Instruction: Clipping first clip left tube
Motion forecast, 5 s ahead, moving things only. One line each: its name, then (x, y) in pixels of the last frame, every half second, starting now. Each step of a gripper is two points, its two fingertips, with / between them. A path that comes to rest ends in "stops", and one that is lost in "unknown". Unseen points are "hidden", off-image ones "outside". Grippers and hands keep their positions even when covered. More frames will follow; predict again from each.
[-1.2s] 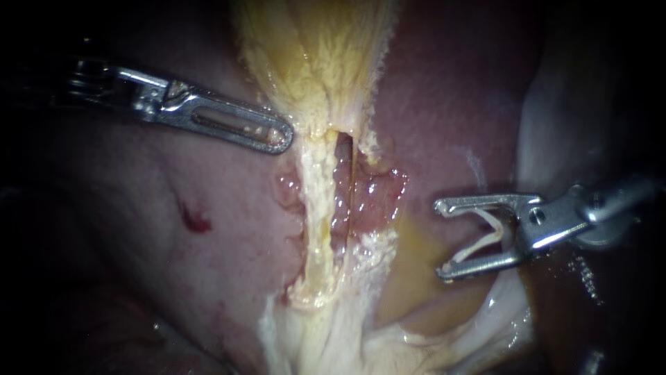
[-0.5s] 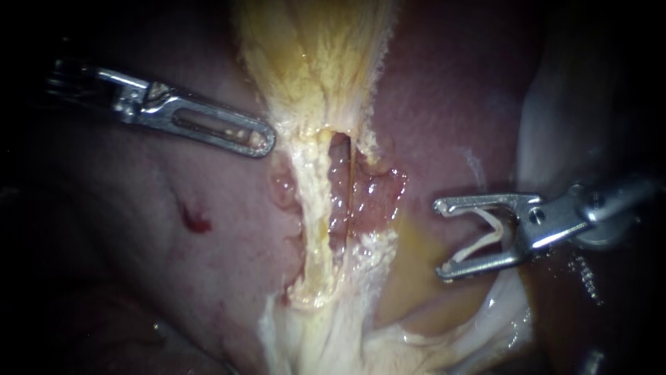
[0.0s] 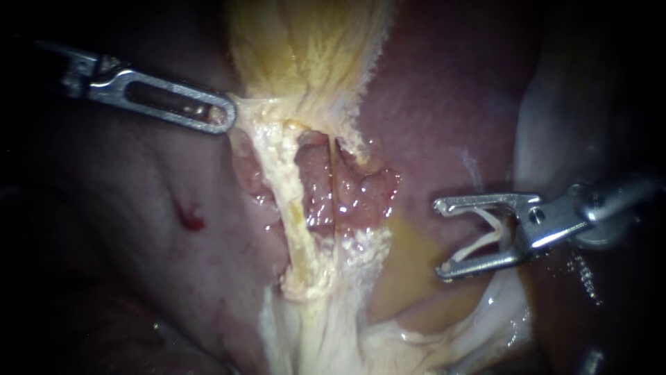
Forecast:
white surgical clip: (477, 235) (465, 235) (418, 233) (361, 236) (345, 234) (340, 234) (331, 241) (313, 252) (298, 256) (285, 262) (284, 273)
left gripper: (235, 114)/(232, 119) (232, 118)/(229, 123) (238, 120)/(235, 125) (242, 121)/(239, 126) (243, 122)/(240, 127) (244, 123)/(241, 128) (245, 123)/(242, 128) (248, 123)/(245, 128) stops
right gripper: (435, 205)/(437, 273) (424, 204)/(425, 272) (378, 205)/(375, 270) (327, 211)/(319, 270) (313, 211)/(307, 267) (309, 213)/(303, 267) (302, 223)/(293, 276) (286, 231)/(278, 291) (271, 236)/(262, 291) (255, 244)/(251, 295) (247, 257)/(254, 309)

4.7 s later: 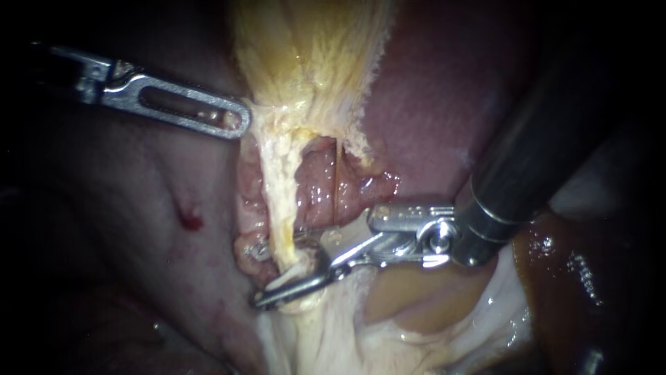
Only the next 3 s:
white surgical clip: (284, 268) (283, 277) (284, 281) (284, 283) (285, 285) (277, 277) (277, 271)
right gripper: (248, 252)/(255, 303) (247, 260)/(253, 313) (247, 265)/(254, 317) (247, 268)/(255, 318) (248, 272)/(257, 319) (239, 272)/(244, 288) (237, 269)/(242, 281)

